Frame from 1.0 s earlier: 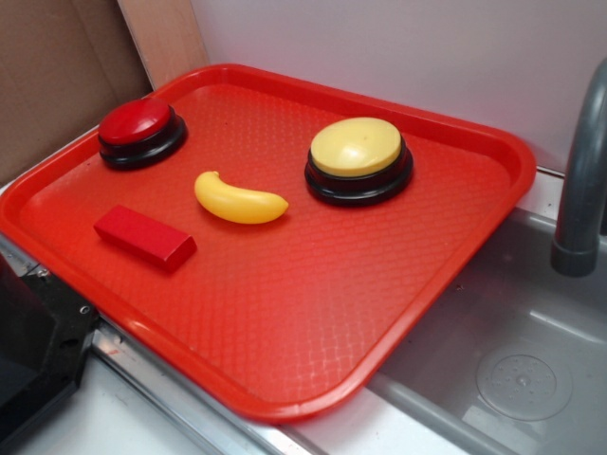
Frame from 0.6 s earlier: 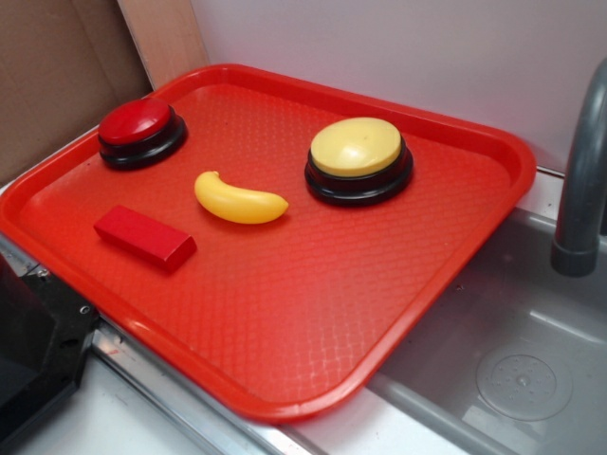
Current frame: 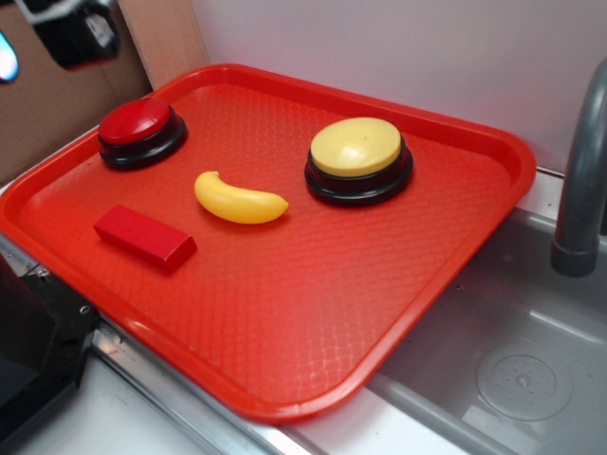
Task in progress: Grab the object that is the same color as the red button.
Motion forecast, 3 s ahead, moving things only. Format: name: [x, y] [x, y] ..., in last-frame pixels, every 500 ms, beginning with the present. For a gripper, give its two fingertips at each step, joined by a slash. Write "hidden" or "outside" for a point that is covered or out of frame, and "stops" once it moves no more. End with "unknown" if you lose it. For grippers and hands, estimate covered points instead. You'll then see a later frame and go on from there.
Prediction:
red rectangular block: [145, 238] [145, 238] [145, 238] [148, 235] [150, 231] [136, 203] [111, 100]
yellow toy banana: [237, 203] [237, 203] [237, 203] [243, 200] stops
black robot gripper: [9, 83]/[72, 66] [62, 183]/[137, 151] [90, 237]/[163, 205] [105, 241]/[169, 213] [120, 246]/[175, 222] [110, 209]/[160, 199] [97, 95]/[138, 99]

